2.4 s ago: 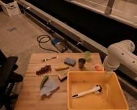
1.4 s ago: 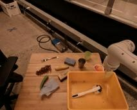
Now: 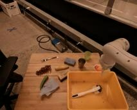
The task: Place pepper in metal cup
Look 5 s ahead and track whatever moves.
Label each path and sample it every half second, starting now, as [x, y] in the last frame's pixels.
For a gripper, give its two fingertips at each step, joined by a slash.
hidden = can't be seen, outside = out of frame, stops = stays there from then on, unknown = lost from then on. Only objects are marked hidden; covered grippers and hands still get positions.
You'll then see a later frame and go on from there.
robot's right gripper: [102, 76]/[97, 64] [89, 74]/[81, 62] [84, 74]/[76, 62] [82, 73]/[74, 62] [68, 72]/[58, 63] [54, 74]/[43, 68] [55, 74]/[43, 67] [49, 74]/[38, 69] [45, 79]/[34, 75] [46, 83]/[35, 79] [46, 84]/[36, 80]

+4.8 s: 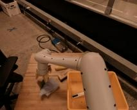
green pepper: [43, 82] [41, 83] [40, 81] [40, 78] [48, 67] [54, 58] [56, 58] [67, 56] [77, 56] [81, 56] [82, 57]
robot's right gripper: [46, 84]/[35, 80] [43, 84]/[37, 82] [40, 83]/[39, 83] [40, 77]/[39, 76] [48, 62]/[47, 61] [56, 56]/[55, 55] [57, 55]/[56, 54] [69, 53]/[68, 52] [81, 53]/[81, 52] [84, 53]/[84, 53] [85, 55]/[85, 54]

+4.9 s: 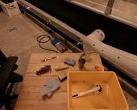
green pepper: [82, 57] [83, 58] [85, 59] [84, 60] [83, 62] [82, 62] [82, 62] [81, 62] [81, 60] [80, 59] [80, 57]
robot's right gripper: [85, 54]/[85, 53] [87, 56]/[87, 55] [88, 56]/[87, 56] [85, 58]/[84, 57] [83, 60]/[83, 59] [84, 63]/[81, 57] [85, 65]/[81, 57] [82, 60]/[82, 59] [82, 59]/[82, 58] [82, 56]/[82, 55] [82, 55]/[82, 54]

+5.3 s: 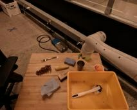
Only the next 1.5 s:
green pepper: [80, 56] [80, 58] [80, 60] [80, 62]
robot's right gripper: [82, 56]/[81, 55] [81, 57]/[81, 57] [81, 61]/[80, 59] [81, 66]/[79, 58]

